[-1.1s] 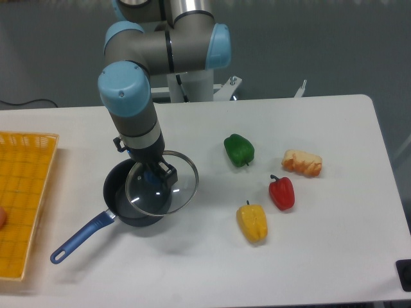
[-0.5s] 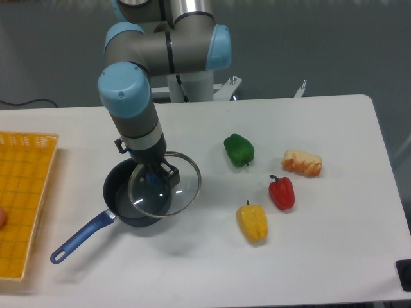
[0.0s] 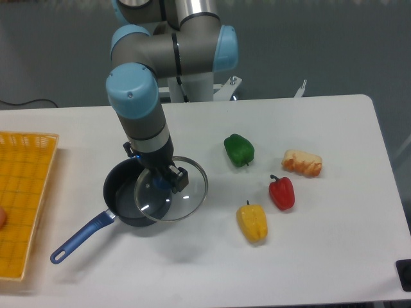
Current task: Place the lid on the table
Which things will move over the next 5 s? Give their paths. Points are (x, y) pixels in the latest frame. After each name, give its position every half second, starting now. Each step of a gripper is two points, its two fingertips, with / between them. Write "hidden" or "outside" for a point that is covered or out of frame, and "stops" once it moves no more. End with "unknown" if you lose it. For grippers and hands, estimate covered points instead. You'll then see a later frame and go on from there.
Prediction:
glass lid with blue knob: (171, 189) (187, 198) (198, 208) (202, 218) (205, 221) (206, 222) (204, 223) (203, 223) stops
gripper: (174, 190)/(158, 178) (195, 198)/(177, 189) (205, 212)/(185, 206) (210, 216)/(190, 212) (213, 219)/(193, 215) (214, 221)/(195, 218) (212, 222)/(193, 219) stops

